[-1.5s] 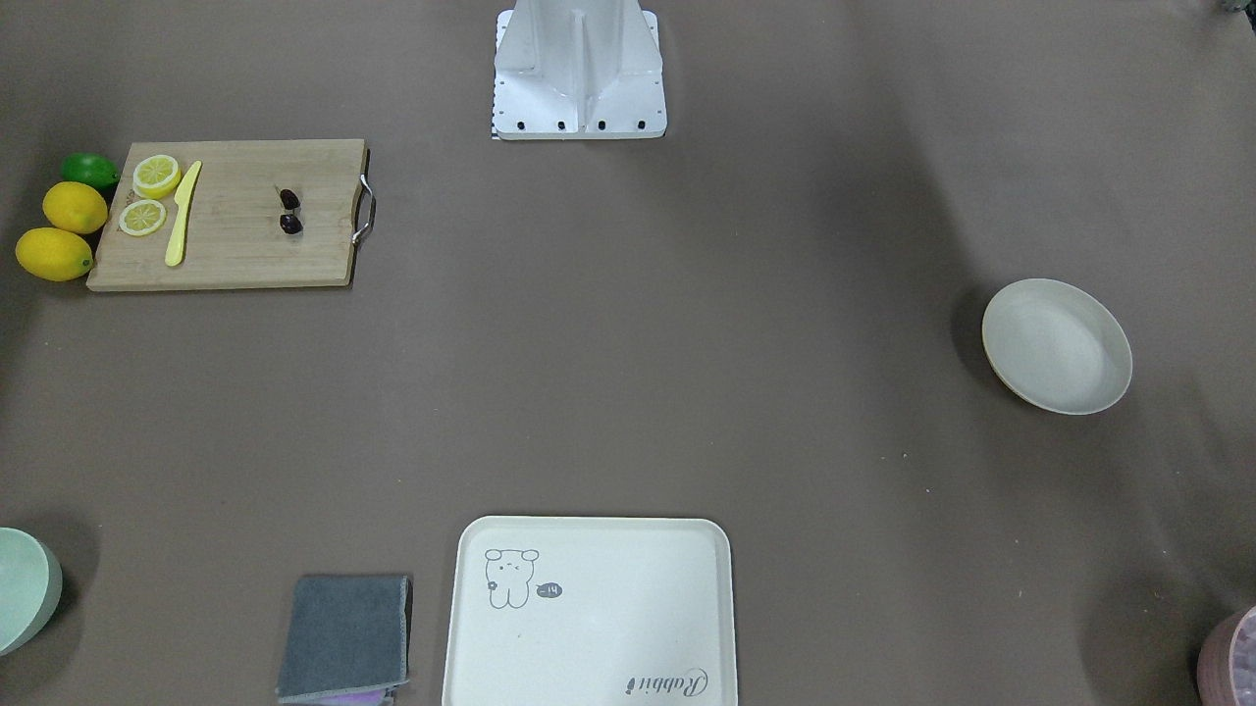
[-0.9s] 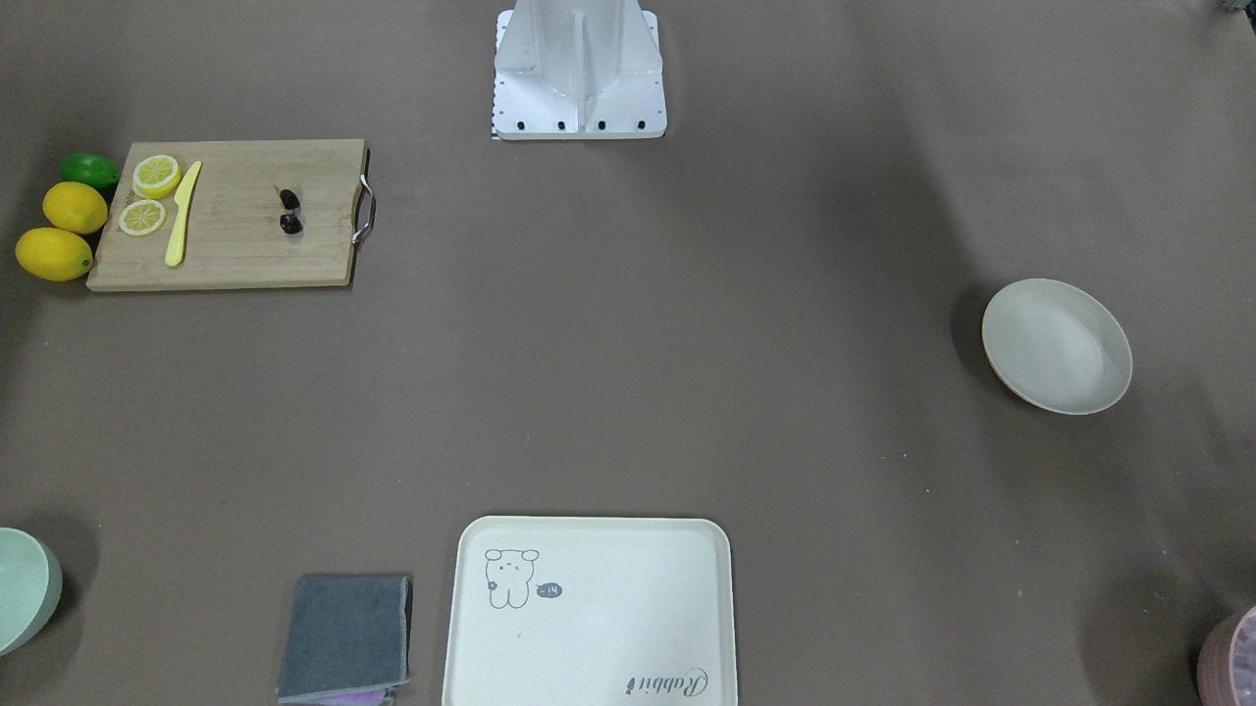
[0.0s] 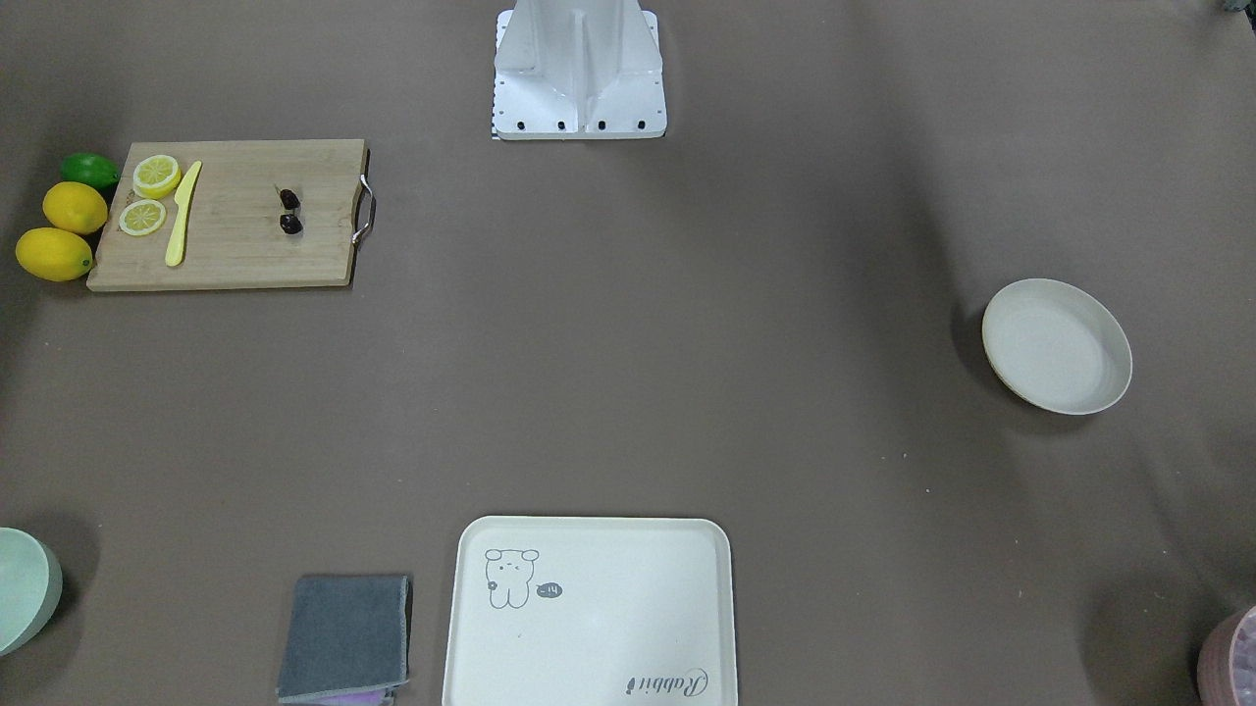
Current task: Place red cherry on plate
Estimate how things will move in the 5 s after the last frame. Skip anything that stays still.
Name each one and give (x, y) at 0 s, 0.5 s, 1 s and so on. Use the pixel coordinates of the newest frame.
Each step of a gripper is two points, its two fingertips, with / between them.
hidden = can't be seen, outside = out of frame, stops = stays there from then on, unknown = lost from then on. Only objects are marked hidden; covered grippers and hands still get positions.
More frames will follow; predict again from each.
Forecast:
round white plate: (1058, 347) (1058, 347) (1058, 347) (1058, 347) (1056, 345) (1048, 334) (1042, 326) (1042, 328) (984, 325) (847, 316) (691, 314)
robot's left gripper: outside (1227, 347)/(1180, 329) (1182, 356)/(1136, 336) (1164, 357)/(1118, 336) (1120, 355)/(1075, 335) (1105, 352)/(1074, 338) (1094, 342)/(1092, 341) (1087, 339)/(1084, 338) (1096, 344)/(1094, 343) (923, 315)/(920, 314) (722, 292)/(720, 292)

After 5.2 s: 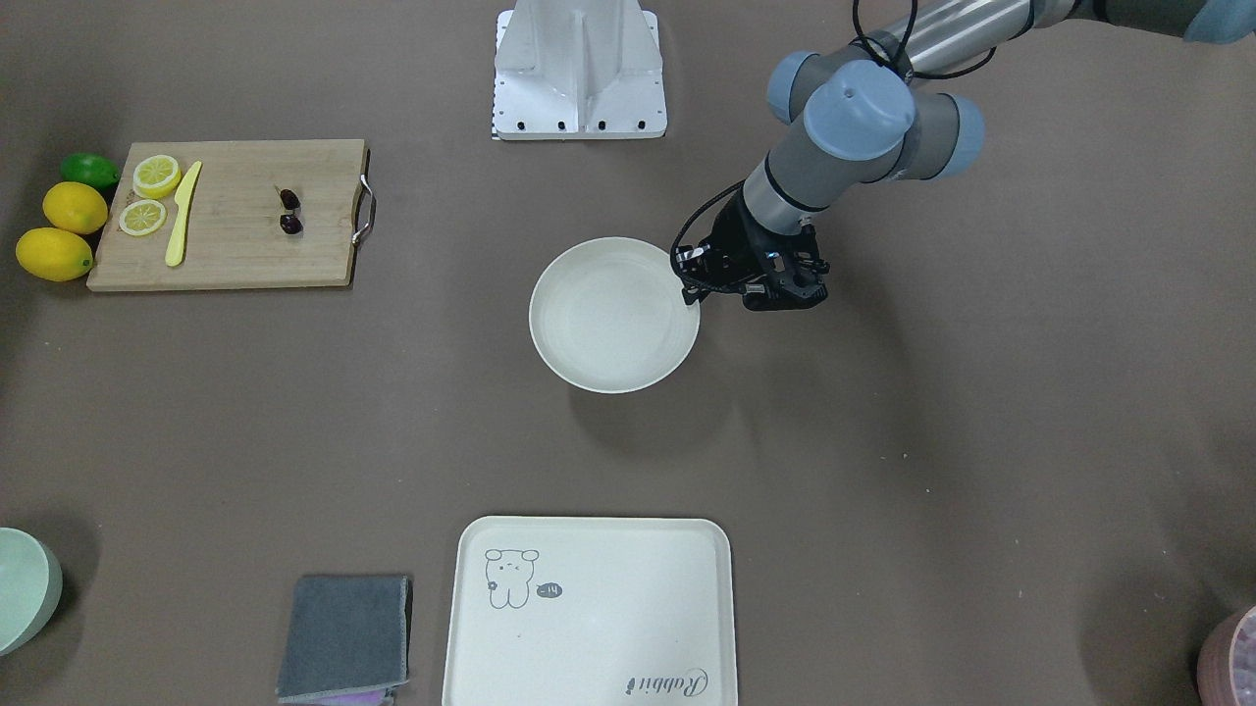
round white plate: (614, 314) (608, 333) (605, 344) stops
robot's left gripper: (692, 300)/(689, 300) (677, 320)/(674, 320) (678, 335)/(675, 335) (686, 342)/(669, 341) (825, 337)/(768, 331) (1086, 324)/(1031, 313) (1167, 303)/(1116, 287) (1179, 304)/(1127, 287) (1252, 309)/(1190, 294) outside/(1199, 293) outside/(1198, 293)
robot's right gripper: outside outside outside outside outside outside outside (158, 172)/(67, 178) (238, 167)/(158, 169) (249, 179)/(179, 179) (279, 184)/(214, 182)

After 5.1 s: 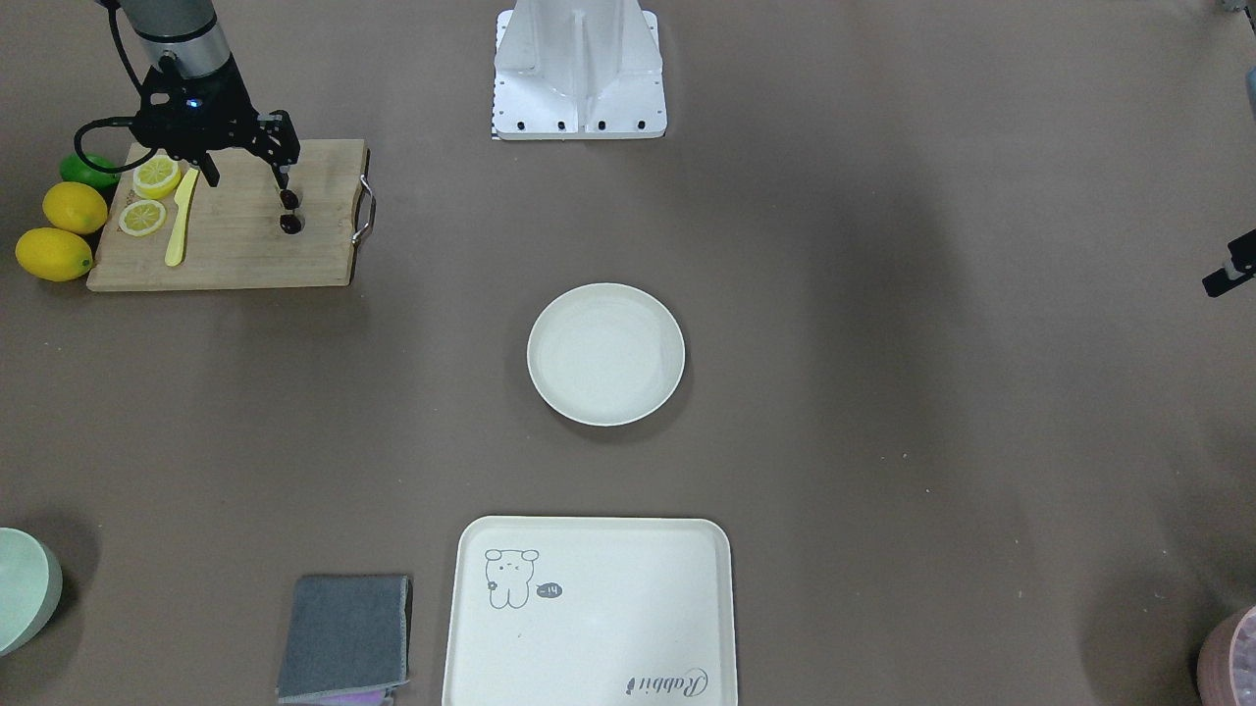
pair of dark red cherries: (291, 212) (291, 212) (291, 212) (290, 212) (288, 212) (286, 211) (267, 194) (268, 198) (284, 217) (331, 242) (465, 281)
robot's right gripper: (283, 186)/(219, 184) (292, 198)/(238, 194) (298, 199)/(263, 197) (301, 199)/(268, 197) (299, 205)/(269, 203) (289, 206)/(282, 205) (283, 197)/(280, 197) (215, 154)/(212, 154) (192, 171)/(188, 171) (337, 230)/(333, 230) (489, 275)/(486, 275)

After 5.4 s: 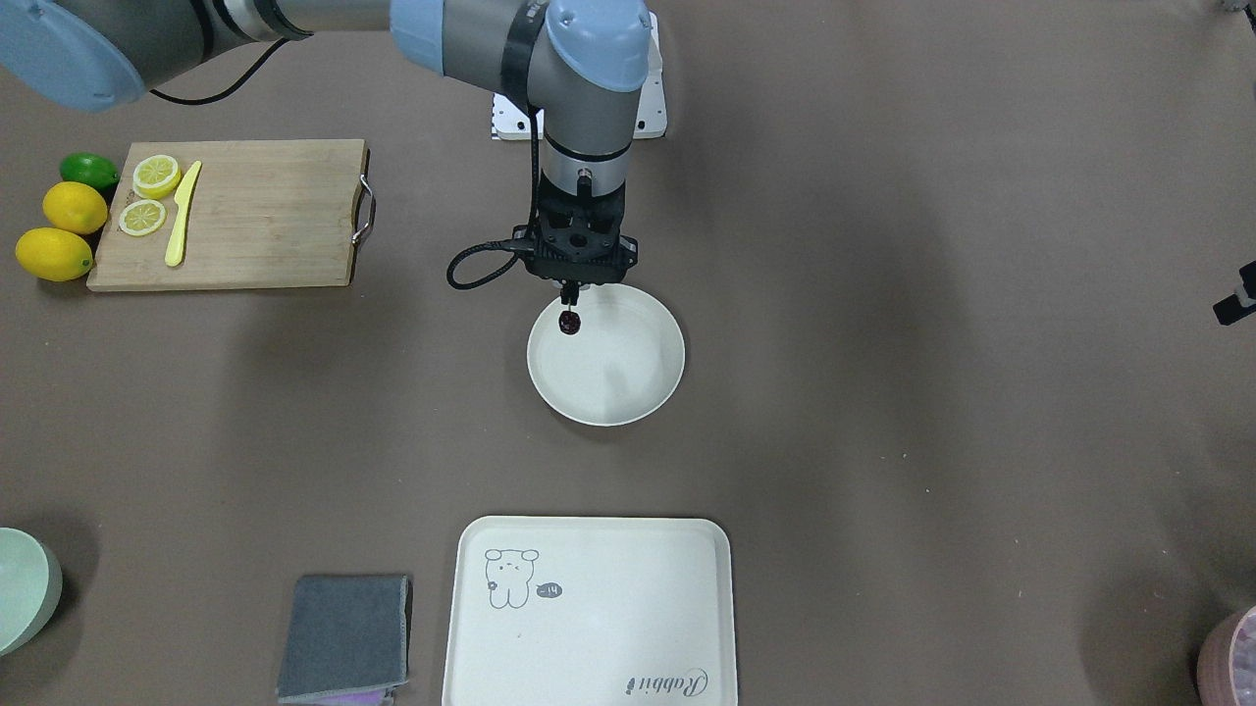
pair of dark red cherries: (569, 312) (589, 334) (606, 350) (613, 346) stops
robot's left gripper: outside/(1210, 319) outside/(1218, 314) outside/(1227, 314) outside/(1230, 308) outside/(1233, 299) outside/(1237, 298) outside/(1236, 295) outside/(1218, 297) outside/(1254, 300) outside outside
robot's right gripper: (569, 302)/(566, 301) (600, 342)/(597, 341) (606, 343)/(603, 342) (618, 340)/(602, 338) (646, 329)/(580, 318) (513, 311)/(431, 306) (211, 306)/(110, 312) outside outside outside outside

